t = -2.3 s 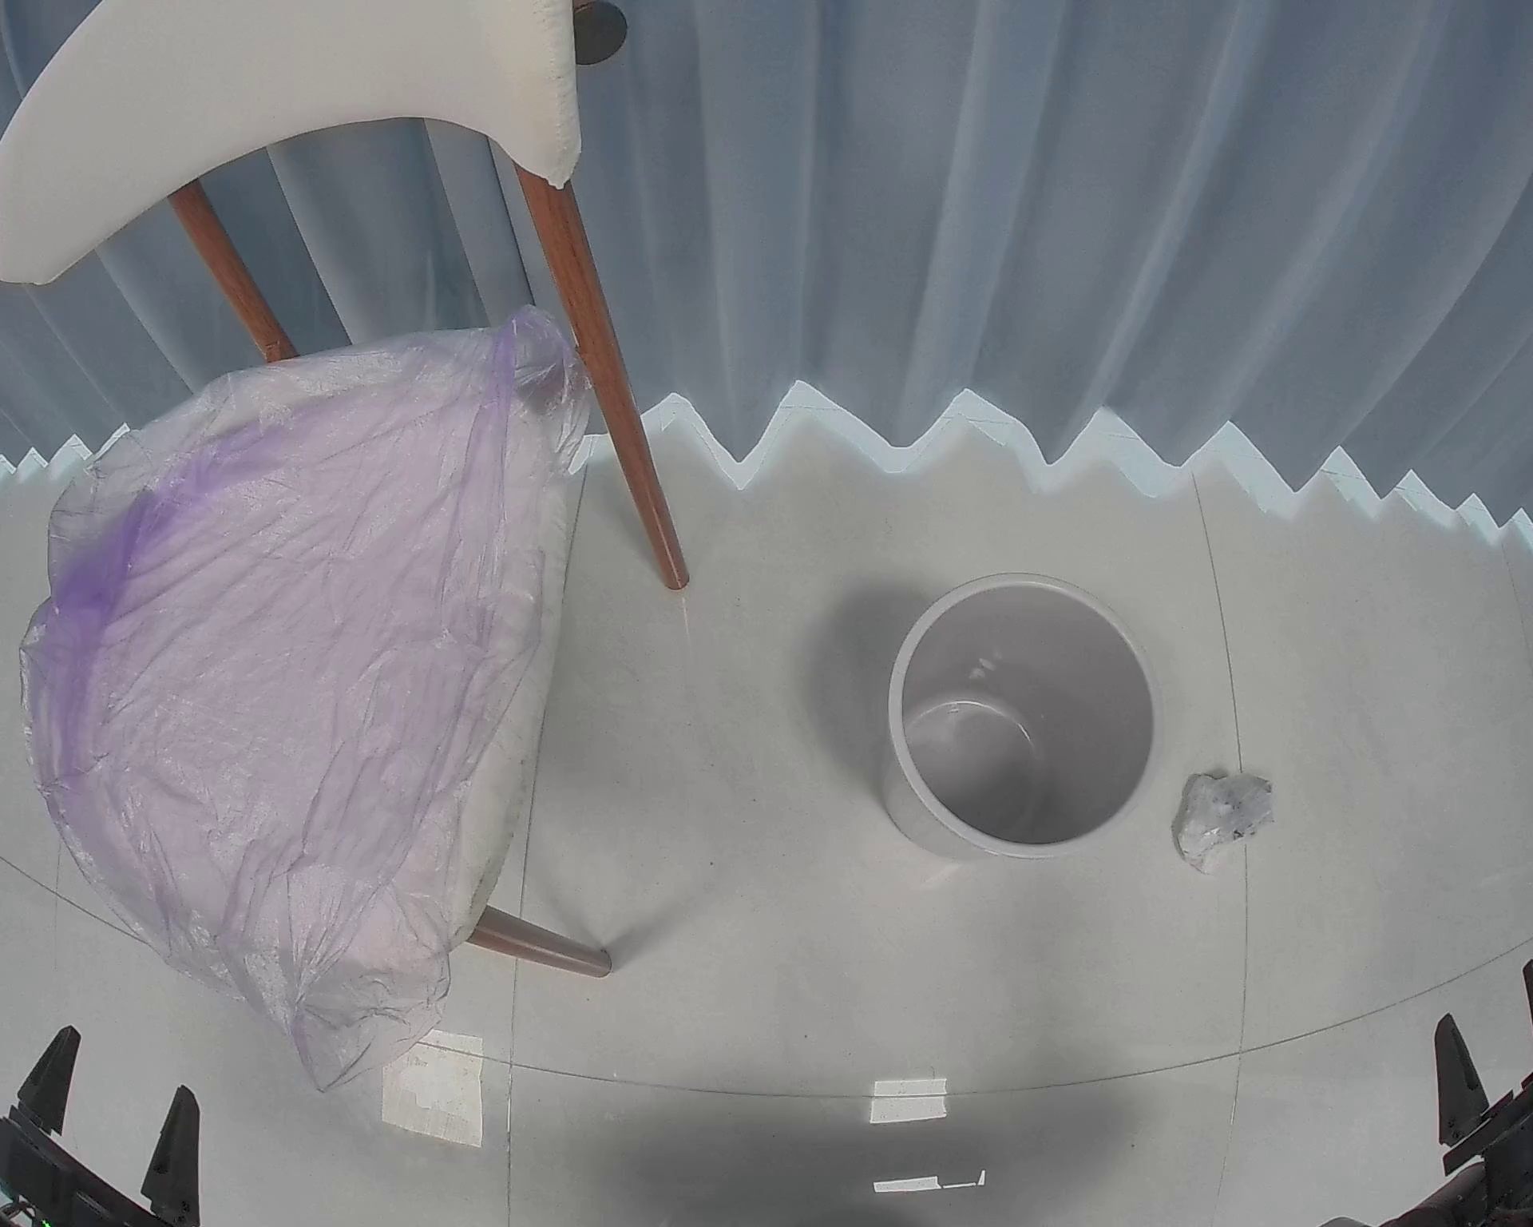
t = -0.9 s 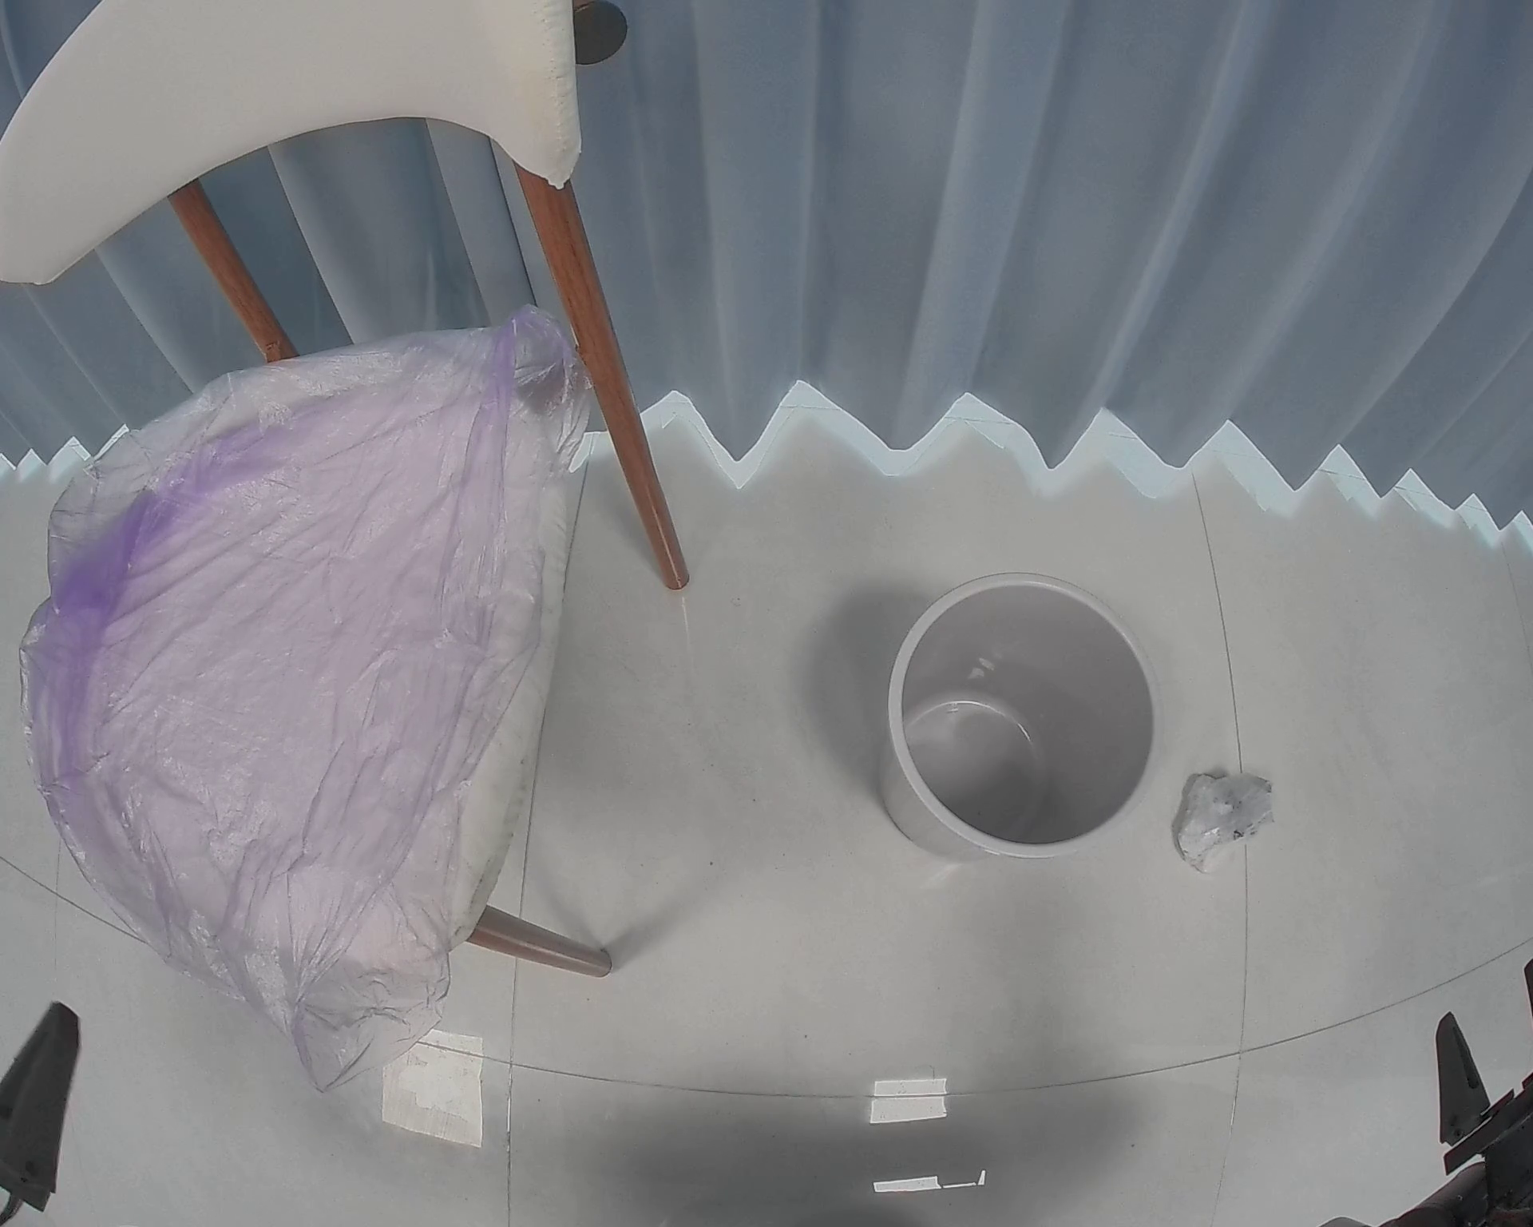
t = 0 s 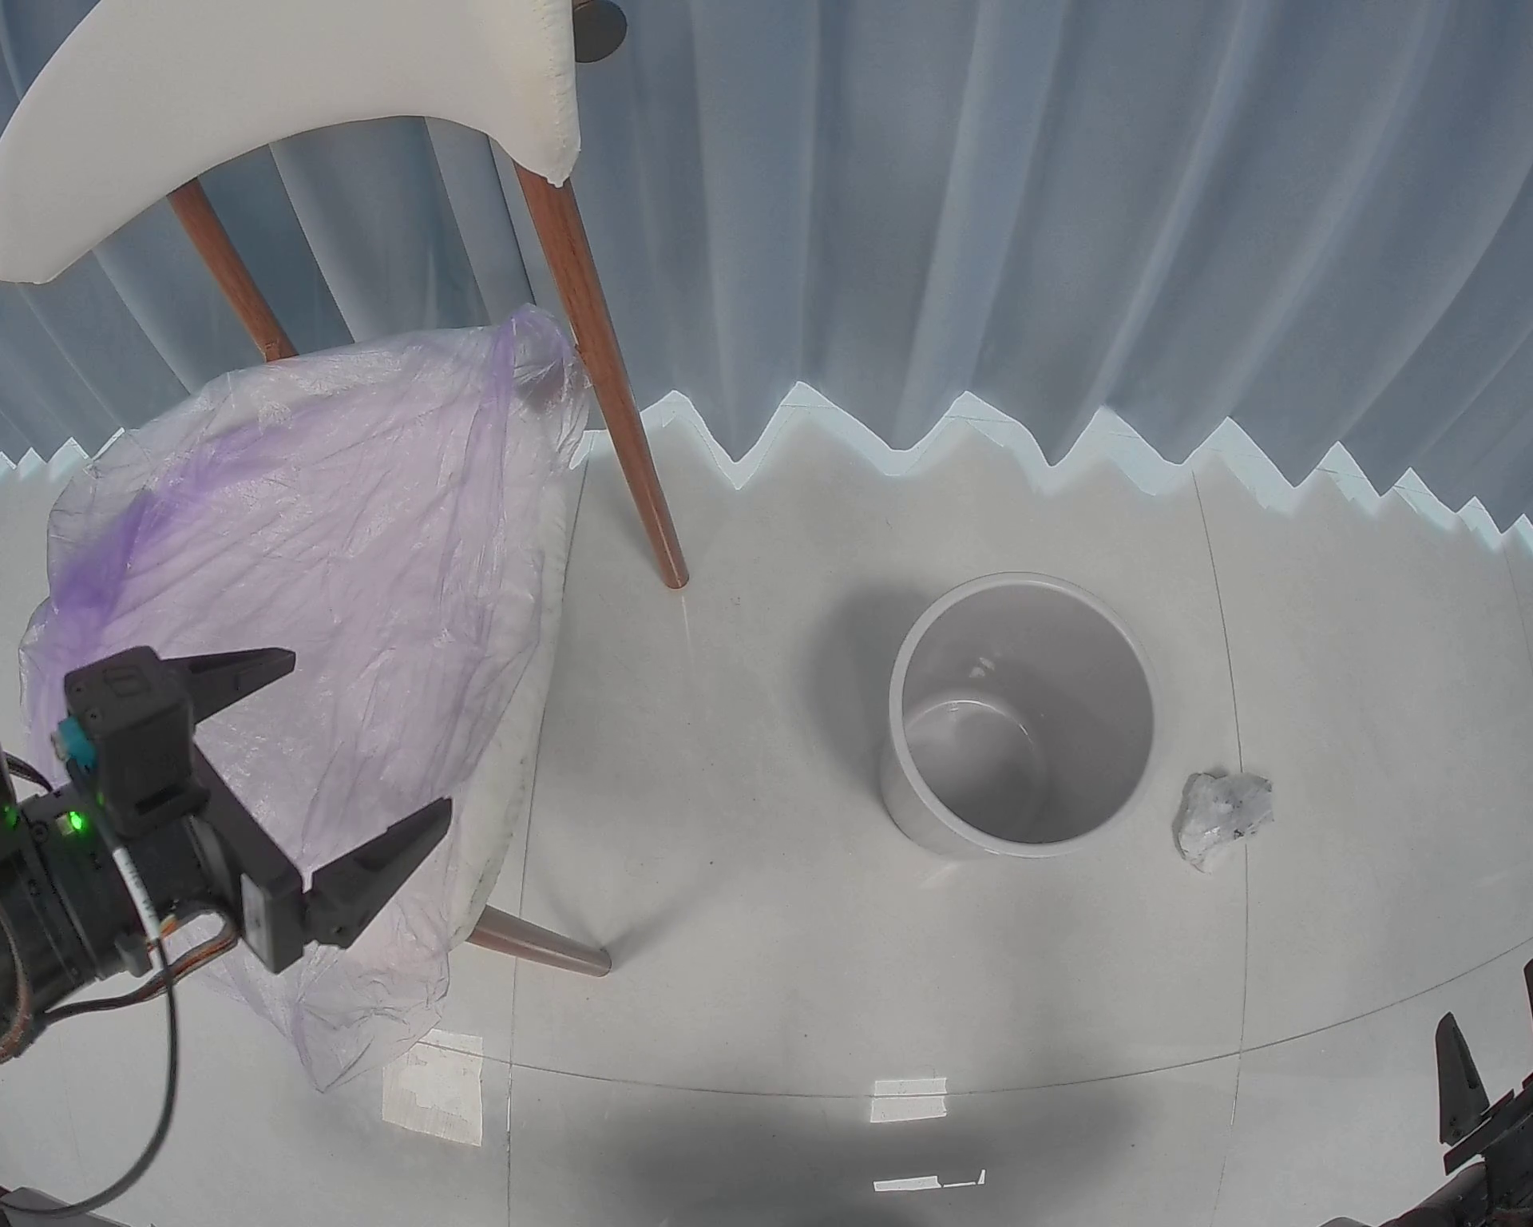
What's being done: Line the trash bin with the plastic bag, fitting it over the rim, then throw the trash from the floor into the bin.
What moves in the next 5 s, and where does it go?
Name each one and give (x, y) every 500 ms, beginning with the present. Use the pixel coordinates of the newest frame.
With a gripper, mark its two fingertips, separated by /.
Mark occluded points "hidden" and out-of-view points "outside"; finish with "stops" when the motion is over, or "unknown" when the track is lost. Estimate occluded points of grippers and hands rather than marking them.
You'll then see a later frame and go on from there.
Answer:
purple plastic bag: (297, 664) (297, 664) (297, 664) (292, 661) (285, 657) (376, 643) (527, 630) (762, 625) (928, 628) (1003, 628) (1078, 628)
robot's left gripper: (292, 661)/(440, 806) (344, 642)/(524, 734) (351, 649)/(519, 727) (380, 670)/(521, 742) (410, 682)/(422, 687) (437, 597)/(449, 600) (668, 443)/(683, 444) (1037, 335)/(1053, 335) (1271, 383)/(1285, 385) (1235, 394)/(1248, 396) (1187, 389)/(1199, 391)

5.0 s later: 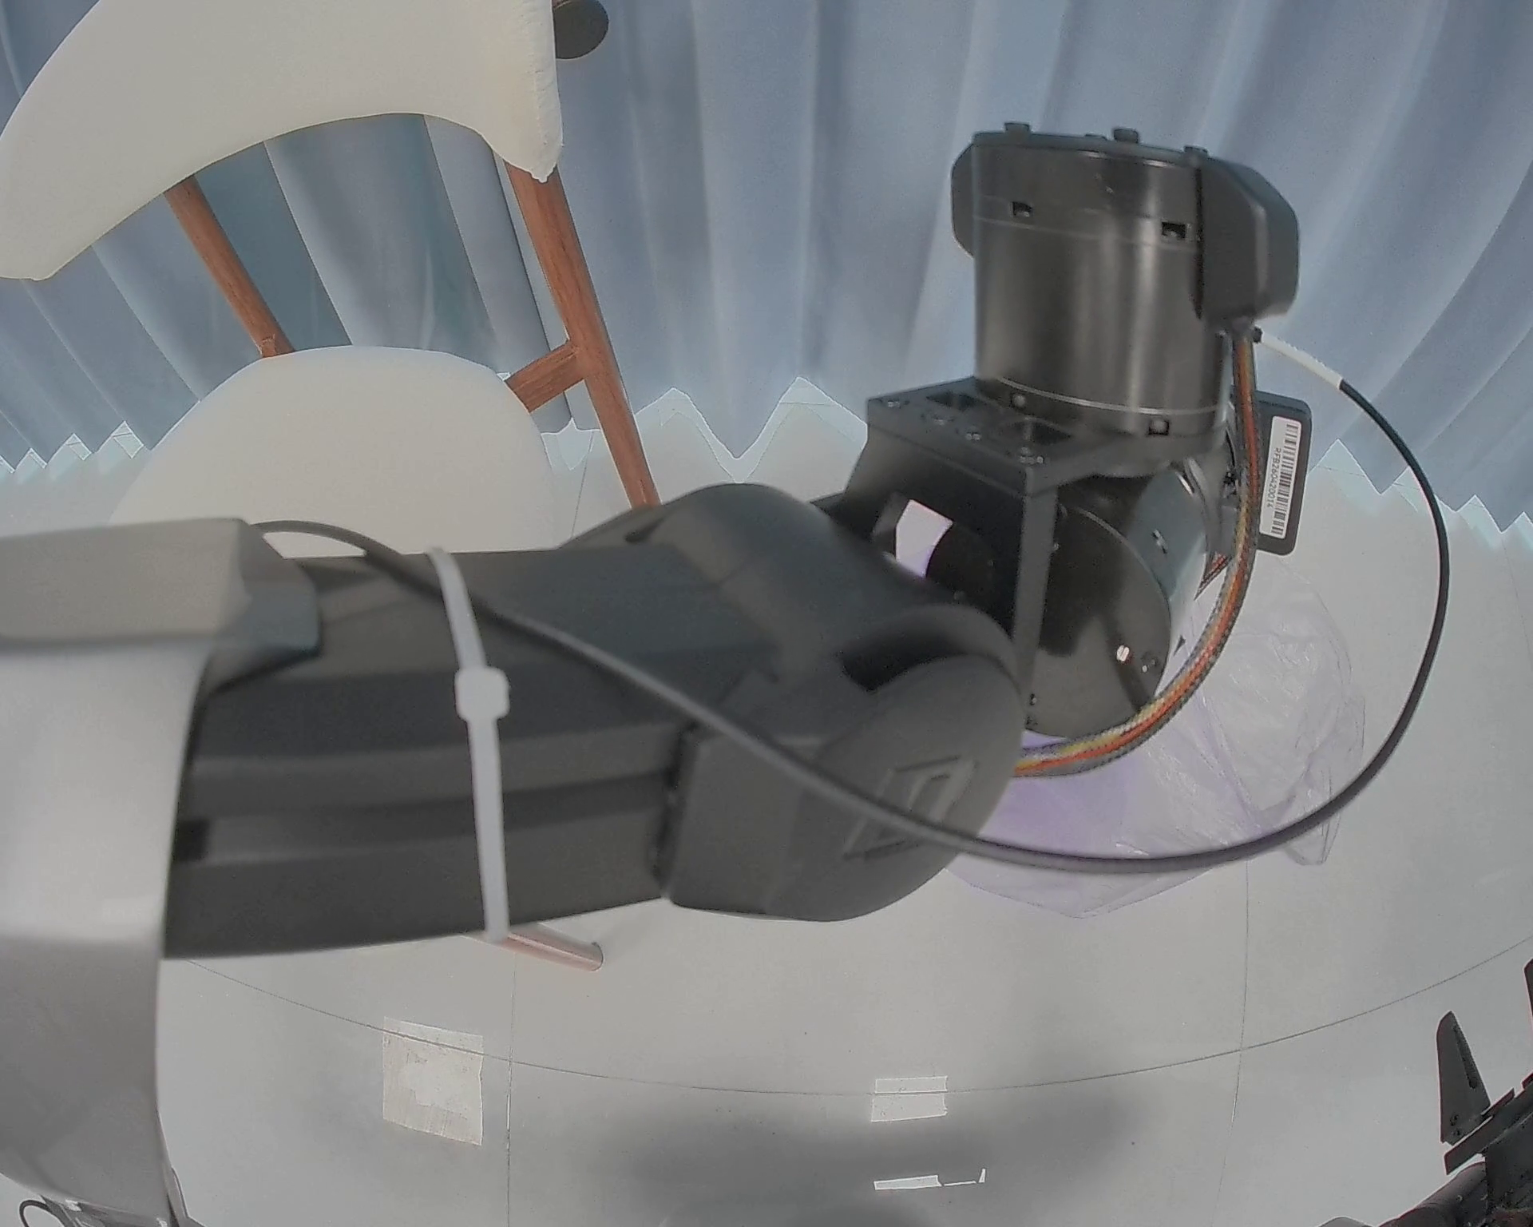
purple plastic bag: (1078, 628) (1122, 638) (1150, 653) (1114, 677) (1080, 672) (1064, 658) (1007, 633) (1019, 643) (1061, 611) (1068, 647) (1097, 683)
white chair with wooden legs: (307, 474) (307, 474) (307, 474) (307, 474) (307, 474) (310, 471) (273, 458) (252, 461) stops
robot's left gripper: (1187, 389)/(1199, 391) (1287, 428)/(1299, 431) (1319, 489)/(1330, 492) (1282, 537)/(1293, 541) (1156, 473)/(1168, 475) (1146, 427)/(1158, 429) (1110, 387)/(1123, 389) (1135, 324)/(1150, 325) (1177, 317)/(1190, 318) (1152, 415)/(1164, 416) (1274, 604)/(1285, 606)

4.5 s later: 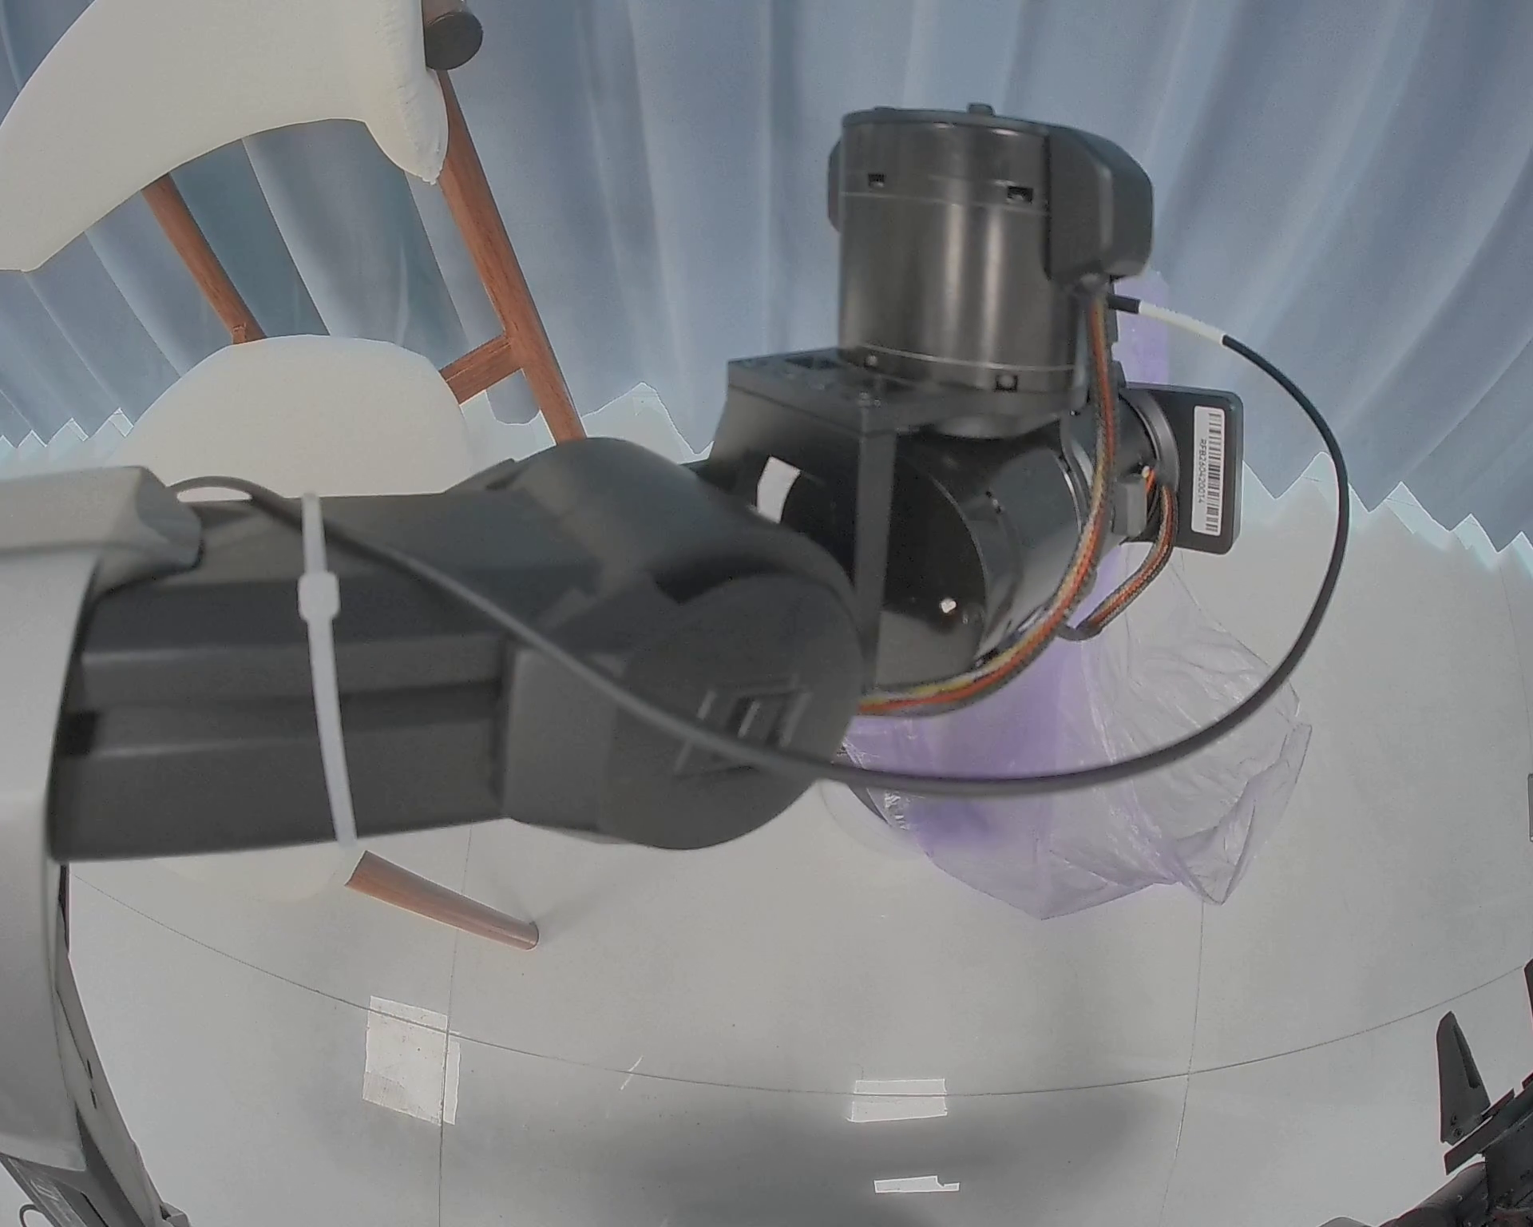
purple plastic bag: (1068, 647) (1097, 683) (1066, 675) (1035, 666) (1012, 685) (980, 718) (941, 756) (924, 767) (915, 796) (907, 820) (895, 816)
white chair with wooden legs: (249, 463) (249, 463) (249, 463) (249, 463) (226, 501) (200, 537) (181, 550) stops
robot's left gripper: (1152, 415)/(1164, 416) (1274, 604)/(1285, 606) (1113, 572)/(1123, 573) (978, 498)/(987, 498) (993, 468)/(1002, 468) (1010, 548)/(1020, 549) (885, 589)/(895, 590) (838, 623)/(848, 625) (821, 717)/(830, 717) (803, 836)/(812, 841) (769, 797)/(777, 803)
robot's right gripper: (1449, 1020)/(1528, 972) (1449, 1020)/(1528, 973) (1449, 1020)/(1528, 973) (1449, 1020)/(1528, 973) (1449, 1020)/(1528, 973) (1449, 1020)/(1528, 973) (1449, 1021)/(1528, 973) (1448, 1021)/(1528, 973) (1499, 952)/outside (1402, 788)/(1439, 809) (1210, 672)/(1278, 710)

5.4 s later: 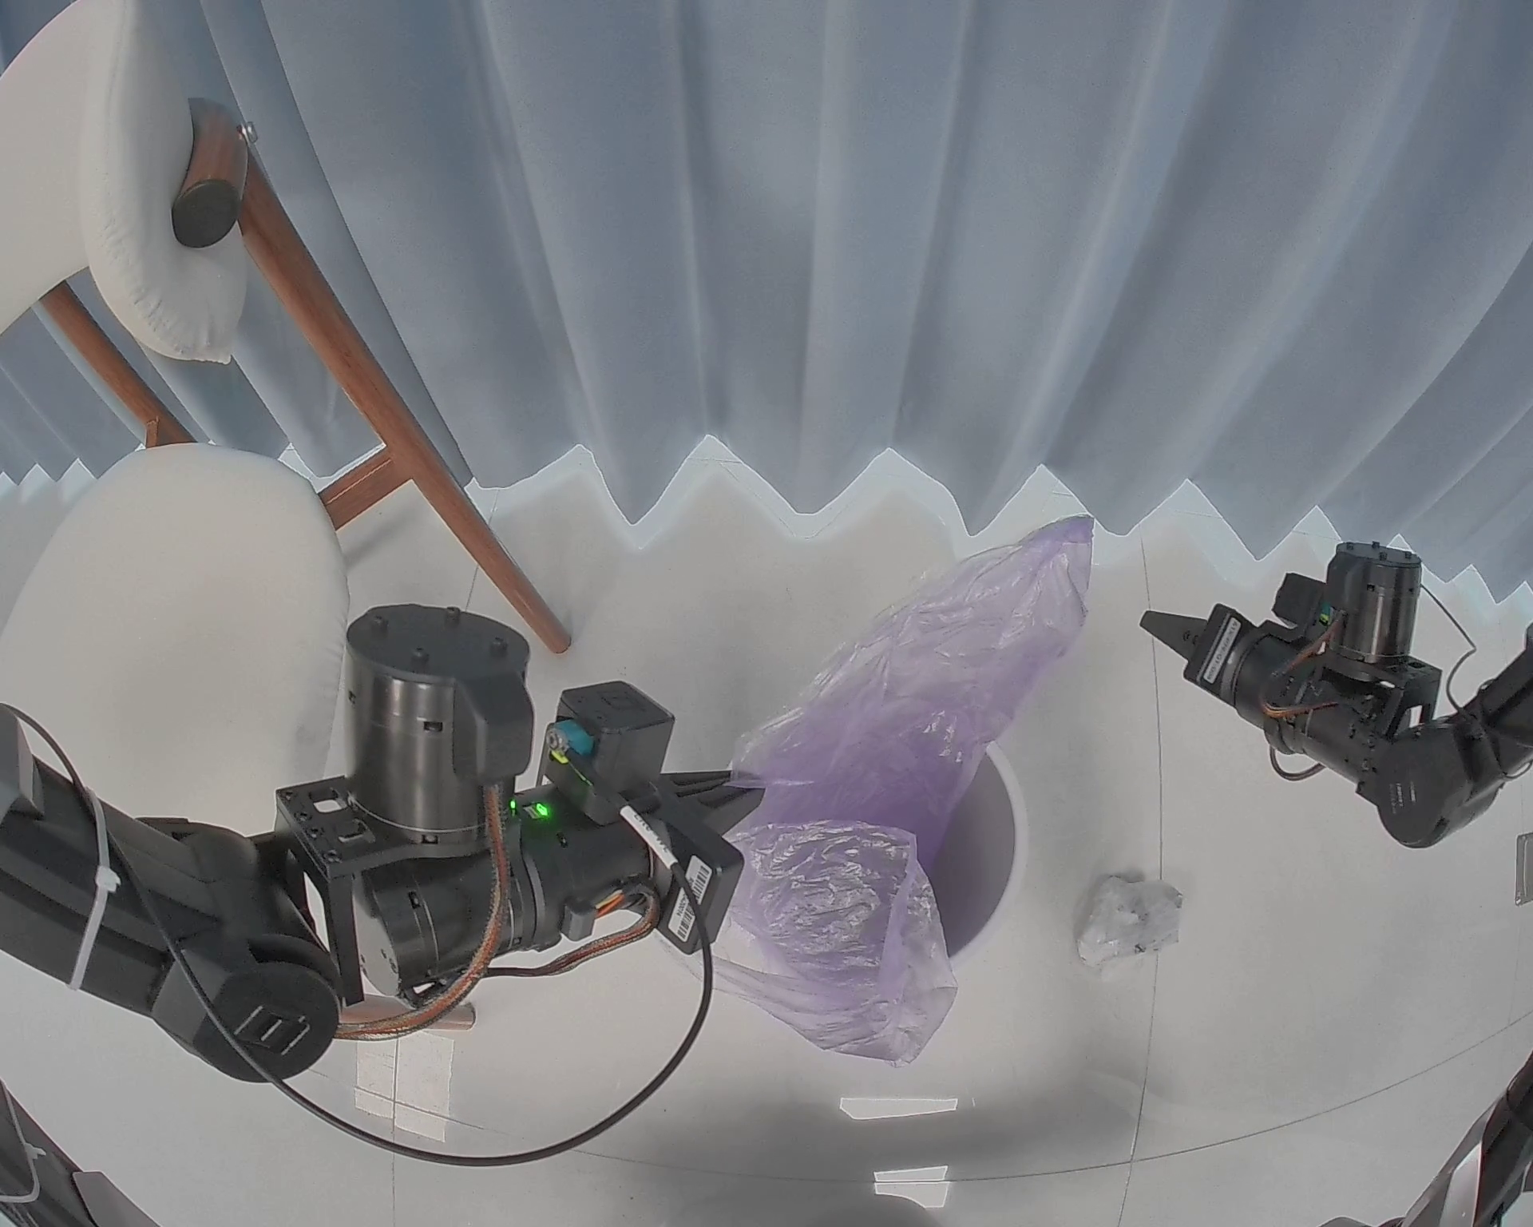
purple plastic bag: (881, 796) (879, 788) (884, 781) (891, 775) (897, 768) (898, 769) (898, 772) (905, 777) (925, 799) (937, 812) (942, 815)
robot's left gripper: (749, 782)/(758, 788) (742, 773)/(751, 778) (724, 760)/(733, 765) (742, 738)/(750, 743) (766, 718)/(775, 722) (761, 720)/(770, 723) (765, 730)/(774, 733) (769, 762)/(777, 765) (866, 888)/(875, 894) (884, 930)/(892, 937) (888, 916)/(897, 922)
robot's right gripper: (1148, 624)/(1190, 651) (987, 682)/(992, 684) (914, 793)/(919, 795) (1045, 804)/(1050, 805) (1021, 998)/(1026, 997) (888, 975)/(894, 974) (897, 846)/(903, 845) (959, 984)/(965, 982) (1150, 887)/(1154, 886) (1092, 782)/(1173, 811) (1093, 703)/(1188, 754)

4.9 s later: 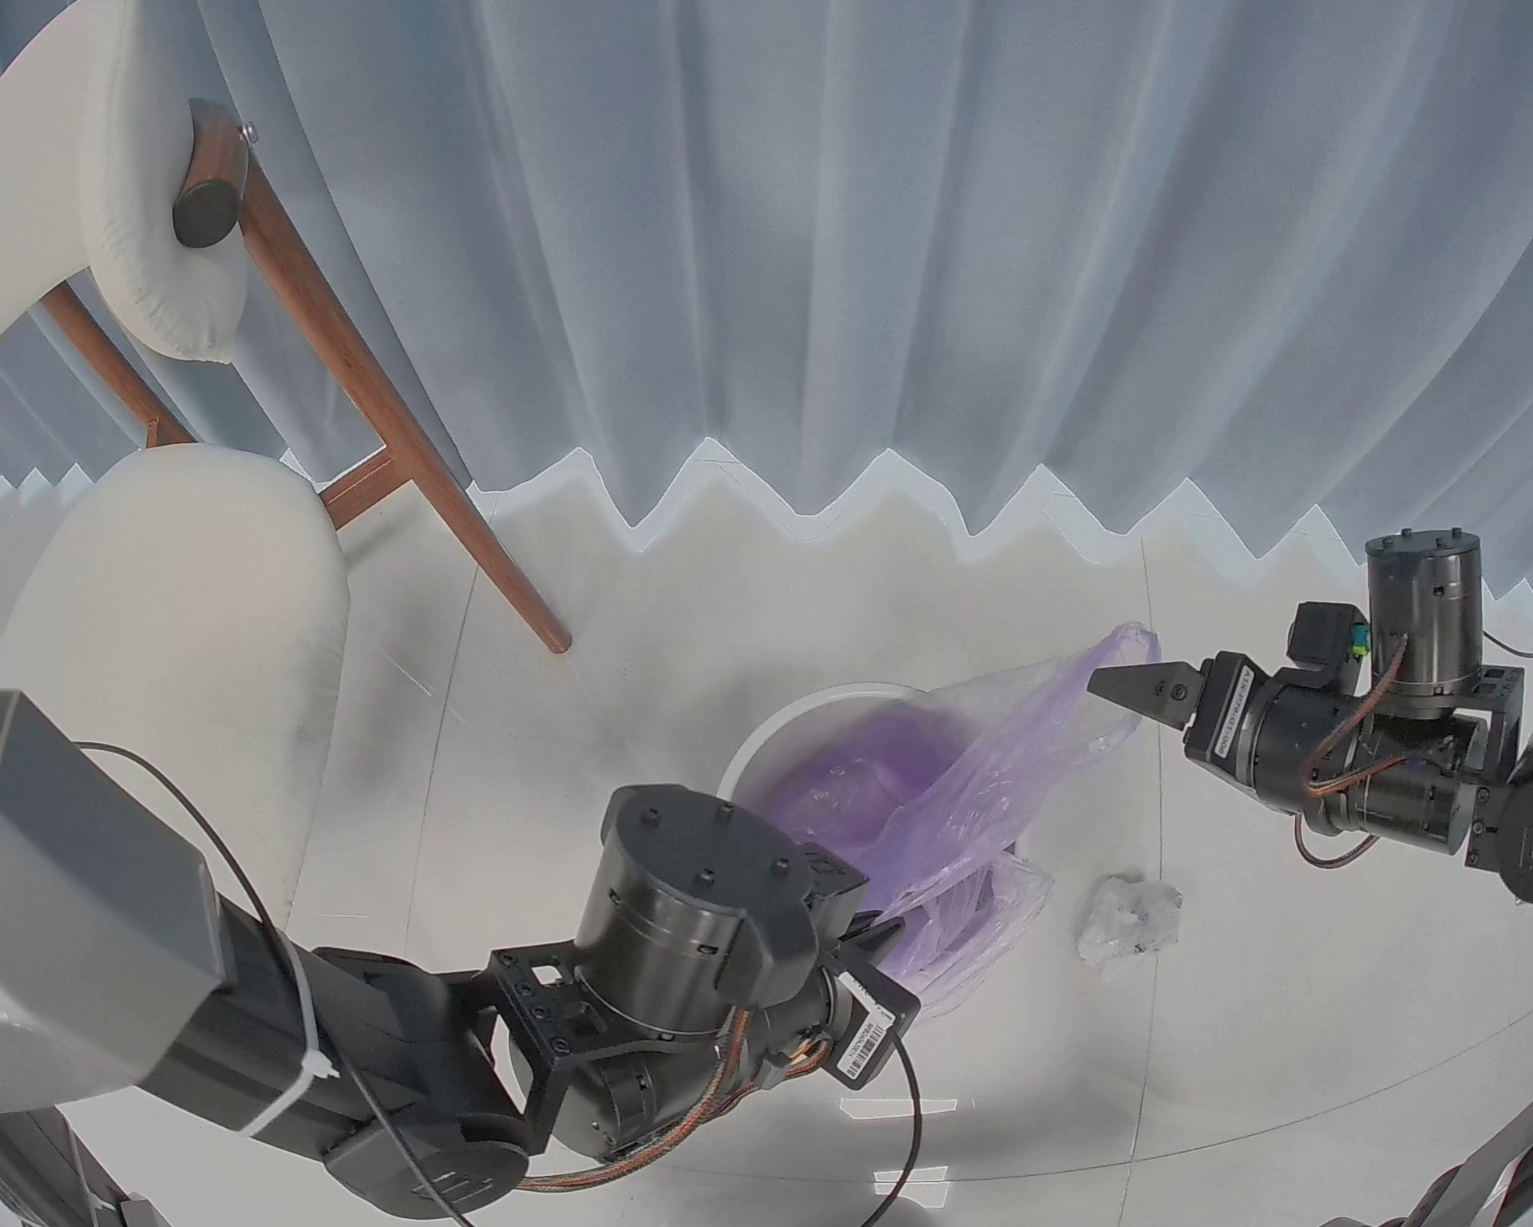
robot's left gripper: (887, 920)/(896, 925) (891, 915)/(900, 921) (895, 915)/(903, 921) (895, 913)/(904, 918) (900, 915)/(910, 921) (787, 862)/(937, 954) (711, 895)/(858, 993) (712, 906)/(838, 1004) (767, 923)/(887, 1021) (794, 977)/(908, 1081) (790, 922)/(908, 1013)
robot's right gripper: (1097, 690)/(1190, 745) (1083, 760)/(1181, 802) (1062, 759)/(1162, 800) (1036, 750)/(1131, 788) (1066, 735)/(1072, 738) (1017, 713)/(1023, 712) (1018, 734)/(1024, 733) (1016, 713)/(1022, 712) (1020, 711)/(1026, 710) (1028, 700)/(1034, 700) (1033, 712)/(1039, 711)

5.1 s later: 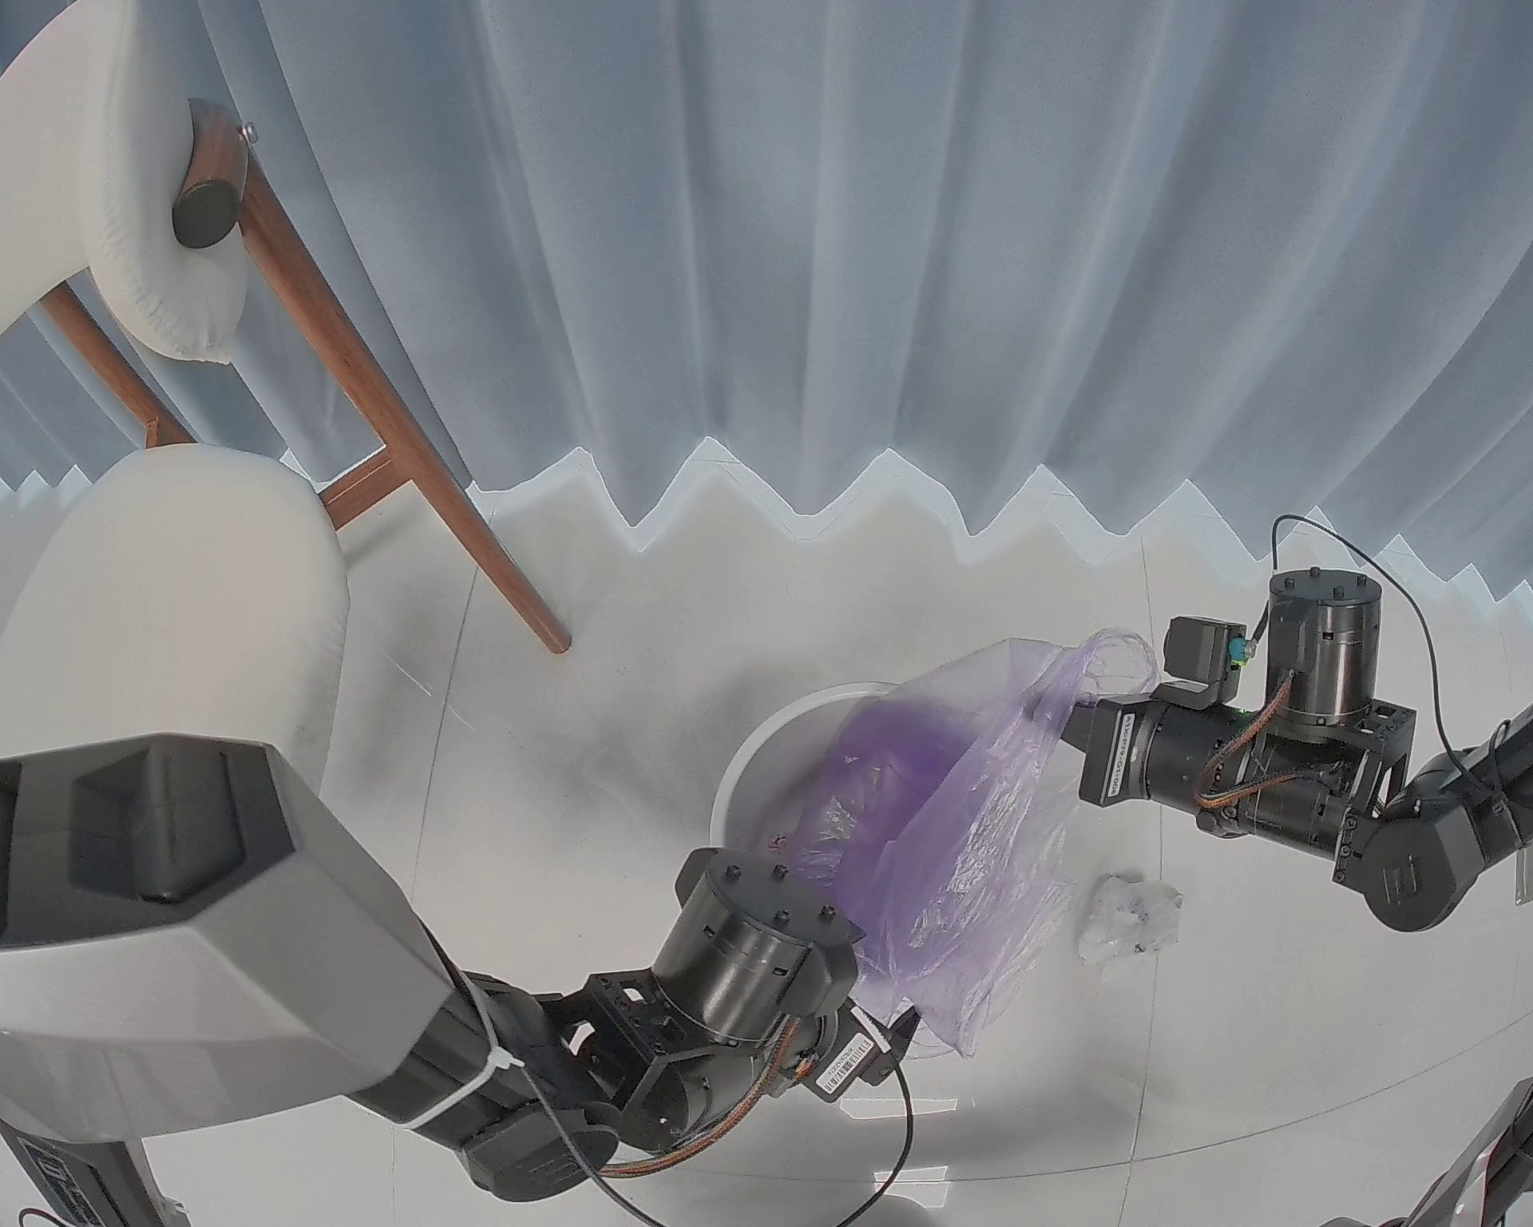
purple plastic bag: (944, 829) (942, 824) (939, 815) (923, 804) (910, 796) (910, 797) (910, 798) (906, 776) (899, 741) (894, 726) (892, 726)
robot's left gripper: (791, 921)/(909, 1011) (802, 922)/(862, 964) (784, 877)/(791, 881) (721, 856)/(728, 858) (721, 770)/(727, 769) (726, 756)/(731, 754) (736, 790)/(742, 789) (735, 753)/(741, 752) (733, 728)/(739, 726) (726, 701)/(732, 700) (721, 694)/(727, 692)
robot's right gripper: (1034, 713)/(1039, 712) (1045, 703)/(1050, 702) (1063, 699)/(1068, 698) (1097, 701)/(1100, 702) (1075, 625)/(1079, 626) (1018, 618)/(1025, 619) (1031, 664)/(1105, 674) (1092, 499)/(1148, 568) (1010, 478)/(1071, 535) (1027, 543)/(1107, 484) (1078, 519)/(1155, 481)

